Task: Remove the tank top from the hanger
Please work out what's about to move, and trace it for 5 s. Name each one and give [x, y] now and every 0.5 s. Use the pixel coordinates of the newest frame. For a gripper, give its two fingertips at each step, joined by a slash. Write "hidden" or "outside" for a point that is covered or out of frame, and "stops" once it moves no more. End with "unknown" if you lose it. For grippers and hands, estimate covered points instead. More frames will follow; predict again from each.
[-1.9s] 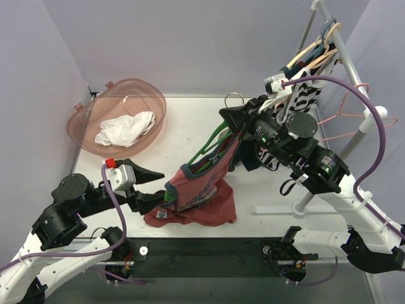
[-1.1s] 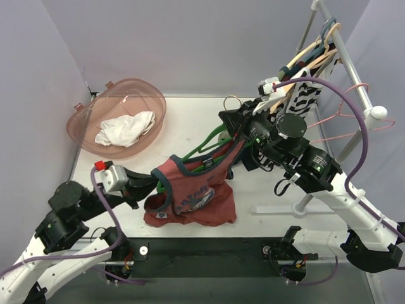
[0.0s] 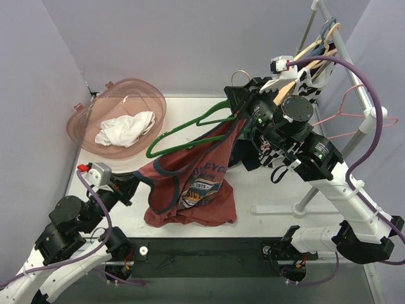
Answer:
red tank top with navy trim: [194, 182] [197, 186] [199, 192] [197, 190] [193, 185] [189, 179] [186, 139] [168, 127] [145, 126] stops
green hanger: [202, 130] [197, 142] [191, 162] [197, 175] [218, 195] [238, 215] [250, 224] [252, 225] [249, 224] [249, 222] [252, 225]
left gripper: [139, 175]/[139, 178] [152, 165]/[162, 180] [174, 158]/[186, 182] [188, 151]/[198, 172] [187, 142]/[193, 154] [185, 132]/[187, 135] [171, 90]/[173, 94] [150, 78]/[148, 83] [126, 76]/[120, 82] [141, 96]/[129, 100] [157, 131]/[129, 136]
right gripper: [225, 89]/[228, 87] [213, 95]/[216, 93] [202, 110]/[205, 107] [207, 123]/[208, 120] [216, 147]/[218, 143] [225, 170]/[227, 166] [234, 182]/[236, 178] [234, 184]/[235, 180] [230, 182]/[231, 178] [230, 181]/[231, 177] [233, 184]/[234, 180]

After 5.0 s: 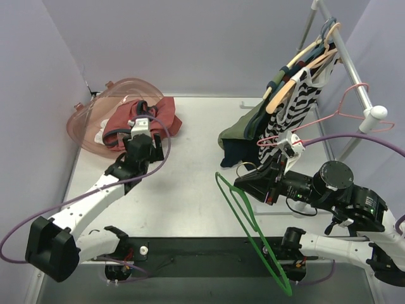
red tank top with navy trim: [144, 125] [144, 125] [144, 125] [142, 124] [142, 120] [134, 118] [130, 122] [128, 127] stops
green hanger: [252, 225] [254, 225] [252, 223] [250, 222] [249, 221] [245, 219] [240, 214] [229, 202] [211, 183] [200, 169] [196, 162]
left gripper: [158, 134]/[128, 139] [160, 133]/[129, 141] [162, 132]/[135, 139] [158, 126]/[145, 129] [148, 106]/[143, 107] [116, 105]/[112, 107] [103, 97]/[85, 107] [124, 104]/[100, 114] [163, 132]/[155, 127] [170, 156]/[160, 145] [174, 169]/[166, 156]
right gripper: [234, 184]/[235, 181] [236, 185]/[237, 181] [233, 183]/[234, 179] [231, 181]/[232, 177] [229, 180]/[231, 176] [226, 177]/[227, 173] [221, 173]/[222, 169] [215, 161]/[217, 158] [208, 141]/[211, 139] [200, 127]/[204, 125] [194, 121]/[198, 119]

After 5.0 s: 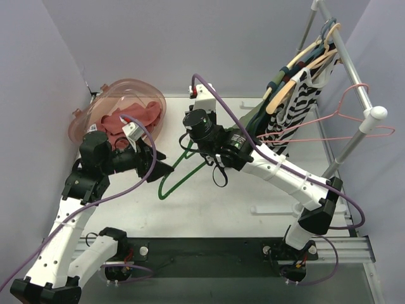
green hanger: [196, 161] [197, 159] [200, 165] [205, 166] [203, 155] [200, 144] [231, 131] [263, 119] [295, 107] [308, 108] [320, 110]
left gripper: [174, 169]/[166, 156] [171, 165]/[169, 161] [171, 170]/[170, 166] [172, 173]/[171, 169] [171, 163]/[170, 160] [171, 154]/[170, 151] [203, 140]/[201, 137] [236, 126]/[235, 122] [269, 111]/[268, 108] [279, 112]/[277, 109] [286, 115]/[284, 112]
right gripper: [194, 120]/[197, 119] [194, 122]/[197, 120] [199, 132]/[202, 130] [204, 146]/[207, 140] [222, 171]/[226, 154] [240, 197]/[246, 168] [244, 206]/[250, 175] [248, 214]/[252, 182] [252, 222]/[254, 189] [254, 223]/[255, 190] [255, 224]/[256, 191]

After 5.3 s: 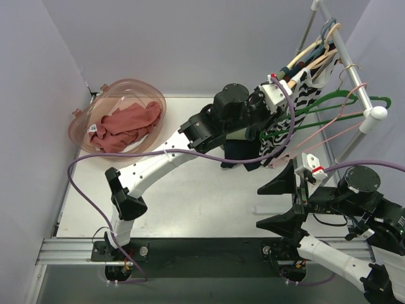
green hanger: [327, 111] [330, 110] [331, 109] [333, 111] [335, 113] [334, 111] [333, 112] [333, 110] [335, 111] [335, 112] [330, 111]
pink wire hanger: [329, 129] [333, 127] [335, 129] [335, 129] [336, 128] [335, 129] [336, 131] [336, 132] [337, 130] stops
peach wooden hanger: [308, 71] [308, 71] [308, 71] [310, 69] [312, 66] [313, 64] [311, 64] [312, 64] [315, 65] stops
left gripper: [289, 116]/[288, 113] [289, 109]/[288, 106] [292, 107]/[291, 104] [294, 103]/[293, 100] [294, 98]/[292, 94] [291, 96]/[290, 93] [289, 97]/[287, 94] [287, 97]/[286, 94] [288, 97]/[287, 94] [288, 96]/[287, 93] [284, 92]/[282, 89]
right gripper: [256, 224]/[257, 191] [263, 227]/[266, 195] [265, 232]/[267, 199] [266, 232]/[268, 200] [265, 231]/[268, 200] [263, 229]/[266, 199] [262, 228]/[265, 198] [261, 228]/[264, 198] [260, 226]/[264, 197] [257, 223]/[261, 194] [256, 222]/[260, 193]

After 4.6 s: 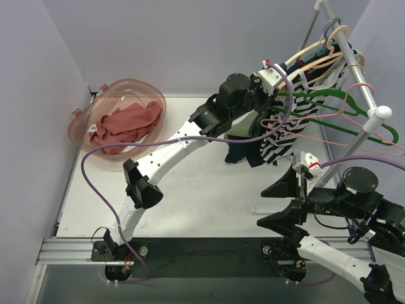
green hanger: [335, 112] [329, 110] [328, 116] [330, 125] [338, 131] [333, 130] [338, 128] [336, 130] [338, 128] [336, 129] [335, 129]
peach wooden hanger: [316, 65] [316, 65] [317, 65] [317, 69] [312, 75] stops
left gripper: [288, 96]/[287, 93] [283, 91]/[282, 88] [281, 92]/[280, 89] [280, 96]/[278, 93] [274, 108]/[268, 96] [232, 111]/[216, 101] [190, 149]/[175, 146] [185, 161]/[170, 158] stops
right gripper: [257, 223]/[261, 194] [256, 222]/[260, 193] [256, 221]/[260, 192] [256, 219]/[261, 191] [258, 196]/[265, 171] [266, 121]/[266, 96] [290, 42]/[269, 42] [330, 36]/[307, 35] [338, 39]/[319, 37] [333, 35]/[324, 35] [332, 37]/[326, 35]

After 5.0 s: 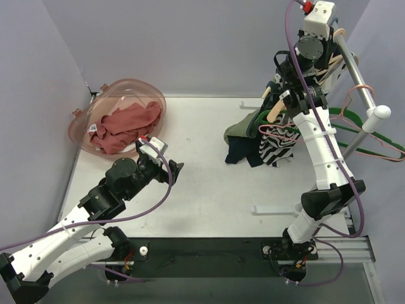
green hanger: [335, 129] [333, 129] [330, 128] [326, 122] [325, 126] [324, 124] [328, 126] [330, 127] [330, 127] [330, 128] [327, 130]
black and white striped top: [294, 113] [293, 112] [292, 110] [292, 108] [290, 107] [290, 106] stops
peach wooden hanger: [313, 75] [309, 74] [305, 72] [304, 70] [298, 70] [297, 70] [299, 70] [301, 69] [303, 68] [300, 65] [300, 63]
left gripper: [184, 163]/[170, 160] [183, 164]/[169, 160] [183, 164]/[168, 161] [182, 164]/[168, 161] [182, 164]/[167, 162] [181, 157]/[162, 156] [180, 154]/[160, 154] stops
right gripper: [332, 37]/[327, 35] [325, 36]/[320, 35] [319, 35]/[313, 34] [317, 29]/[311, 29] [309, 32]/[304, 30] [309, 36]/[304, 33] [312, 38]/[307, 35] [315, 38]/[310, 35] [318, 36]/[313, 34] [315, 32]/[310, 30] [315, 28]/[311, 26]

